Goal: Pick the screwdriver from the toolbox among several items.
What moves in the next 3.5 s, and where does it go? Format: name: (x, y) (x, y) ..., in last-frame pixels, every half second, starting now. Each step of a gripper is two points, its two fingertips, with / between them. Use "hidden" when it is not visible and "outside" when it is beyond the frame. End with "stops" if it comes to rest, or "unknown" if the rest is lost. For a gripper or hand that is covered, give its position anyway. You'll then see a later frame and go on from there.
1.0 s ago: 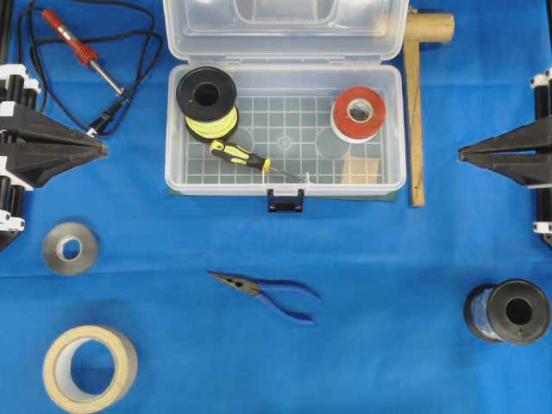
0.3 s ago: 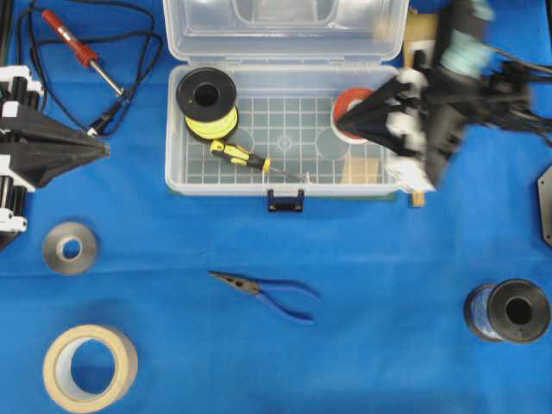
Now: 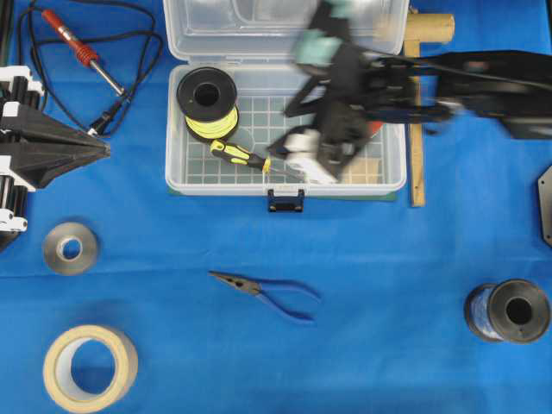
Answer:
yellow and black screwdriver: (254, 160) (254, 160) (264, 161) (282, 156) (283, 193) (274, 241) (273, 255) (273, 256)
robot's left gripper: (101, 149)/(100, 154) (102, 150)/(102, 156) (102, 150)/(102, 156) (100, 148)/(99, 154) (99, 148)/(99, 154) (96, 147)/(96, 153) (97, 148)/(96, 154) (88, 148)/(87, 153)
robot's right gripper: (266, 150)/(291, 110) (224, 157)/(253, 126) (231, 165)/(246, 149) (240, 138)/(257, 118) (230, 230)/(246, 204) (226, 252)/(240, 230) (227, 261)/(246, 231) (235, 221)/(262, 167)

